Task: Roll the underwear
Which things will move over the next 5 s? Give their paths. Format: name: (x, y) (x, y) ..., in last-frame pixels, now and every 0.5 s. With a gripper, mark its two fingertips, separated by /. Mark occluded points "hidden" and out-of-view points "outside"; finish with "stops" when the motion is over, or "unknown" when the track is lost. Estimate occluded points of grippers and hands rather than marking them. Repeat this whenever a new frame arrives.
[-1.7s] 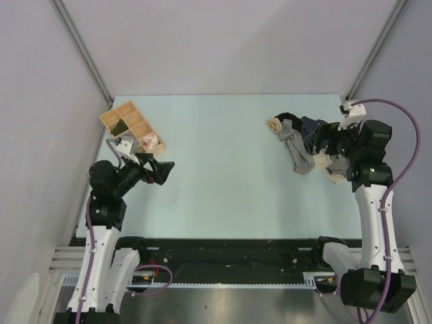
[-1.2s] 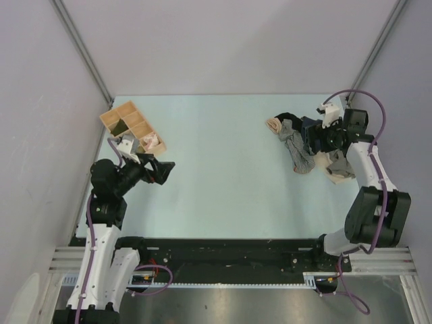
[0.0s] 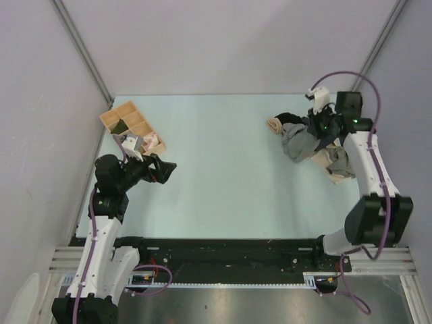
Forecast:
grey striped underwear: (300, 141) (284, 146) (261, 162) (239, 178) (241, 183) (246, 192) (237, 188) (232, 184) stops
robot's left gripper: (157, 158)/(175, 164) (159, 159)/(177, 165) (189, 172)/(203, 180) (214, 165)/(228, 177) (219, 164)/(219, 165) (208, 170)/(208, 170) (187, 158)/(197, 157) (209, 170)/(223, 176) (212, 188)/(224, 193) (219, 190)/(219, 190) (211, 182)/(211, 182)
robot's right gripper: (308, 130)/(308, 130) (262, 133)/(262, 133) (265, 167)/(265, 167) (265, 164)/(265, 164) (264, 161)/(264, 161) (277, 170)/(277, 170) (251, 154)/(256, 147) (261, 165)/(267, 158) (262, 172)/(266, 166) (256, 216)/(252, 205) (257, 217)/(251, 207)

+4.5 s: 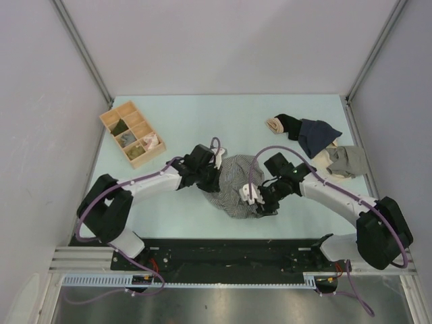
grey striped underwear: (233, 184) (233, 185) (232, 186) (242, 184) (235, 187) (217, 194) (217, 194) (217, 194) (217, 194) (217, 194) (217, 180)
robot's left gripper: (219, 190)/(219, 190) (211, 182)/(211, 182) (208, 183)/(208, 183) (229, 169)/(229, 169) (214, 184)/(214, 184) (175, 179)/(190, 176) (185, 158)/(200, 157) (189, 159)/(200, 159) (191, 160)/(198, 160) (192, 159)/(198, 159) (197, 141)/(197, 141)
robot's right gripper: (256, 216)/(252, 205) (257, 217)/(251, 207) (255, 217)/(255, 217) (279, 160)/(279, 160) (247, 140)/(247, 140) (224, 155)/(228, 143) (241, 160)/(245, 152) (239, 163)/(242, 156) (241, 161)/(244, 154) (237, 162)/(239, 157) (239, 138)/(239, 138)

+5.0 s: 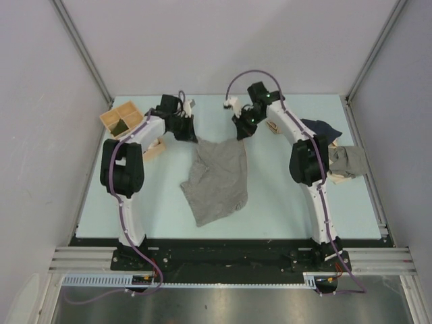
grey striped underwear: (217, 180) (226, 105) (239, 163) (244, 189) (244, 189) (244, 189) (245, 185) (245, 174) (240, 168) (238, 175) (236, 177)
robot's left gripper: (197, 141)/(197, 141) (193, 98)/(193, 98) (201, 216)/(210, 219) (223, 137)/(234, 142) (223, 140)/(234, 145) (227, 145)/(234, 149) (232, 147)/(232, 147) (225, 123)/(225, 123) (221, 138)/(221, 138) (214, 155)/(214, 155) (211, 179)/(211, 179)
robot's right gripper: (239, 138)/(239, 138) (262, 111)/(262, 111) (277, 219)/(275, 210) (273, 158)/(277, 153) (272, 157)/(278, 152) (273, 160)/(276, 157) (274, 159)/(274, 158) (274, 139)/(274, 139) (273, 151)/(273, 151) (263, 164)/(263, 164) (264, 179)/(264, 179)

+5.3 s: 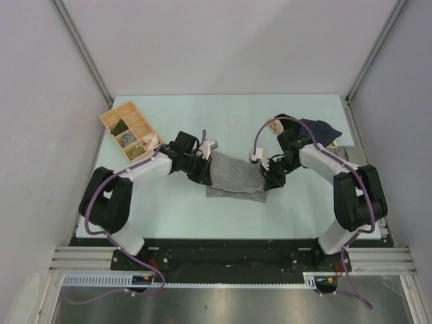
grey striped underwear: (236, 178) (237, 178) (237, 178) (237, 178) (237, 178) (239, 180) (242, 184) (245, 184) (249, 182) (247, 176) (245, 168)
robot's left gripper: (212, 184)/(212, 184) (204, 164)/(215, 170) (212, 175)/(216, 177) (187, 147)/(203, 160) (204, 173)/(211, 196) (217, 192)/(217, 212) (222, 197)/(221, 207) (221, 203)/(221, 203) (228, 184)/(228, 184) (226, 174)/(226, 174) (229, 159)/(229, 159)
robot's right gripper: (264, 189)/(264, 189) (265, 193)/(264, 186) (259, 196)/(259, 194) (259, 201)/(258, 189) (259, 202)/(259, 195) (264, 202)/(264, 201) (268, 203)/(268, 203) (270, 203)/(270, 203) (271, 199)/(271, 199) (271, 181)/(271, 181) (273, 172)/(273, 172)

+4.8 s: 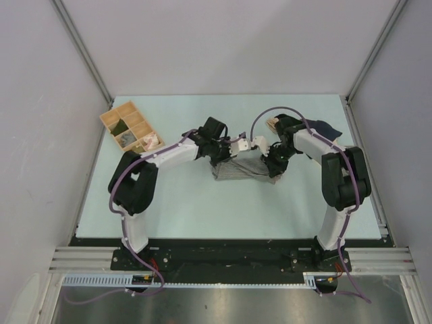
robot's left gripper: (228, 161)/(228, 161) (226, 161)/(226, 161) (223, 163)/(223, 163) (220, 168)/(220, 168) stops
robot's right gripper: (271, 176)/(271, 176) (272, 166)/(272, 165) (268, 158)/(268, 157) (266, 186)/(267, 185) (264, 166)/(265, 165) (265, 162)/(266, 161) (266, 155)/(270, 151) (265, 151)/(270, 146) (268, 181)/(269, 171) (269, 175)/(269, 174) (271, 156)/(271, 156)

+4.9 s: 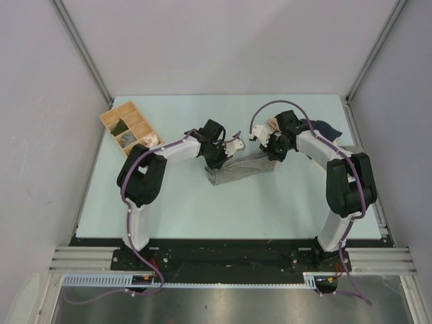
grey striped underwear: (240, 168) (239, 165) (238, 165) (238, 165) (238, 165) (237, 166) (231, 168) (228, 168) stops
robot's left gripper: (220, 168)/(220, 168) (220, 167)/(220, 167) (215, 141)/(222, 151) (234, 168)/(236, 182) (227, 173)/(227, 178) (219, 181)/(219, 181) (217, 183)/(217, 183) (215, 179)/(216, 186) (214, 155)/(223, 167) (228, 172)/(231, 173) (216, 167)/(219, 167)
robot's right gripper: (270, 158)/(270, 158) (267, 151)/(267, 151) (266, 153)/(266, 153) (265, 153)/(265, 153) (264, 153)/(264, 153) (264, 149)/(264, 149) (253, 148)/(253, 148) (250, 151)/(251, 149) (250, 153)/(253, 147) stops

